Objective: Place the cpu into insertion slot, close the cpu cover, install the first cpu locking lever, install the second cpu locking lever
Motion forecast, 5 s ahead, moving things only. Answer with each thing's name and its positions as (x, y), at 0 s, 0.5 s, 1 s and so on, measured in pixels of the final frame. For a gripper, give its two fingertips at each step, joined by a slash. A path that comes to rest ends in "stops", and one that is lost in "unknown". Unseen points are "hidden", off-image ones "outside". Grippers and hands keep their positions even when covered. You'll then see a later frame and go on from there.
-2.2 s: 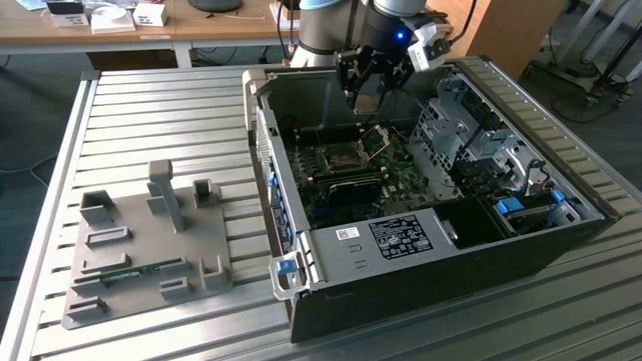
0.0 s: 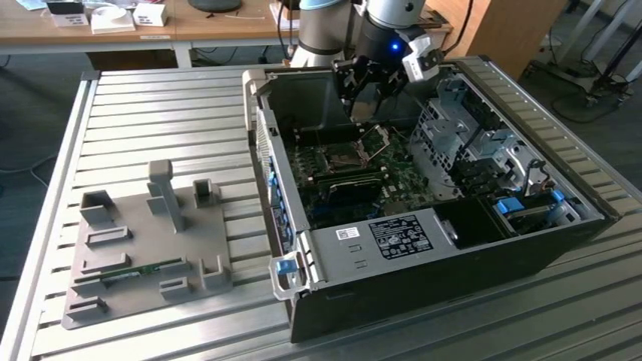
square metallic CPU: (362, 112) (361, 115) (359, 118) (357, 120) (356, 122) stops
gripper: (372, 112)/(350, 114) (370, 115)/(348, 117) (368, 118)/(346, 120) (365, 120)/(344, 122) (365, 122)/(343, 124) stops

